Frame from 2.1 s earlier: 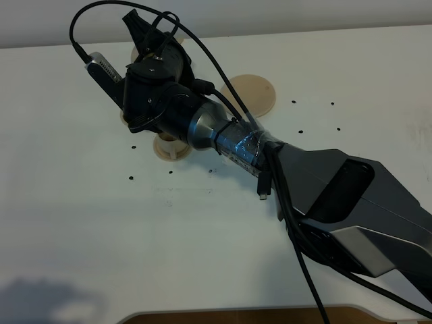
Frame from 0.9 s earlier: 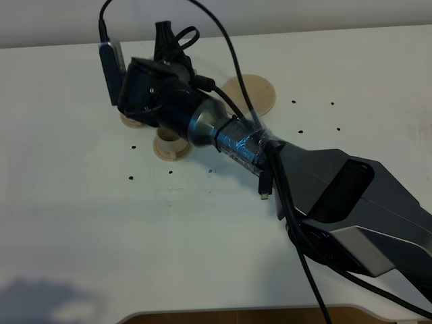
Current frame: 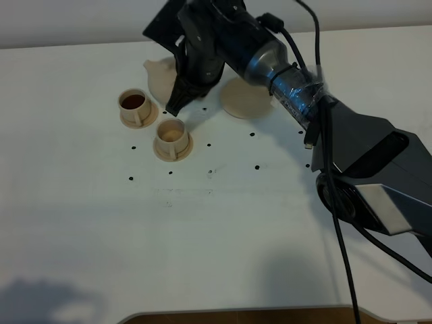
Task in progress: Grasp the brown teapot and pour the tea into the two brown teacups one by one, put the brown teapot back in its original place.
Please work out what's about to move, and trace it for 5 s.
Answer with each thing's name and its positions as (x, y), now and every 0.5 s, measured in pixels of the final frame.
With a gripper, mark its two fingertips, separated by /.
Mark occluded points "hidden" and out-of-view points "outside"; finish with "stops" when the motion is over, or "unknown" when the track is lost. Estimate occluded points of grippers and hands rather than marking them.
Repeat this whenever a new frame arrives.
brown teapot: (171, 81) (168, 65) (195, 90) (223, 124) (214, 125) (208, 122) (205, 118) (206, 117) (203, 113) (198, 108) (194, 103)
black robot gripper: (188, 98)/(195, 92) (185, 83)/(192, 77) (213, 108)/(220, 102) (244, 141)/(249, 134) (239, 132)/(241, 124) (234, 123)/(235, 115) (232, 116)/(231, 108) (234, 113)/(231, 105) (231, 106)/(227, 99) (226, 99)/(221, 93) (221, 93)/(215, 87)

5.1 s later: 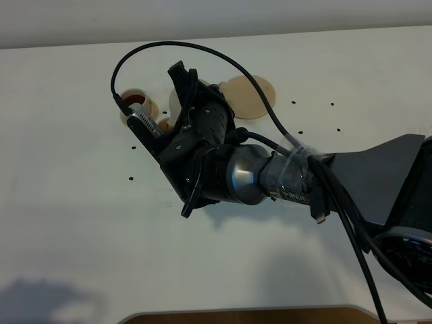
brown teapot: (194, 103) (189, 96) (187, 93) (186, 91) (186, 88) (184, 85) (182, 84) (188, 92) (196, 101) (200, 108) (203, 115)
black robot gripper: (221, 92)/(215, 86) (215, 86)/(207, 80) (211, 82)/(203, 76) (210, 79)/(202, 73) (211, 75)/(203, 70) (208, 71)/(200, 67) (204, 70)/(195, 65) (213, 80)/(205, 74) (225, 96)/(221, 89) (228, 112)/(227, 104) (228, 125)/(231, 118)

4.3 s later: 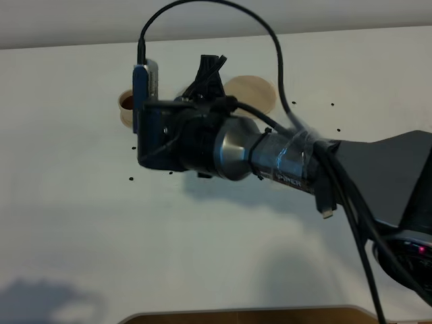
brown teapot: (198, 105) (202, 112) (205, 119) (227, 88) (250, 66) (252, 85) (250, 85) stops
black robot gripper: (227, 107)/(226, 99) (228, 119)/(229, 112) (228, 132)/(232, 125) (247, 106)/(253, 100) (269, 85)/(276, 80) (268, 105)/(276, 99) (266, 107)/(276, 101) (264, 109)/(277, 103) (272, 112)/(290, 113) (322, 155)/(340, 169) (413, 252)/(420, 274)

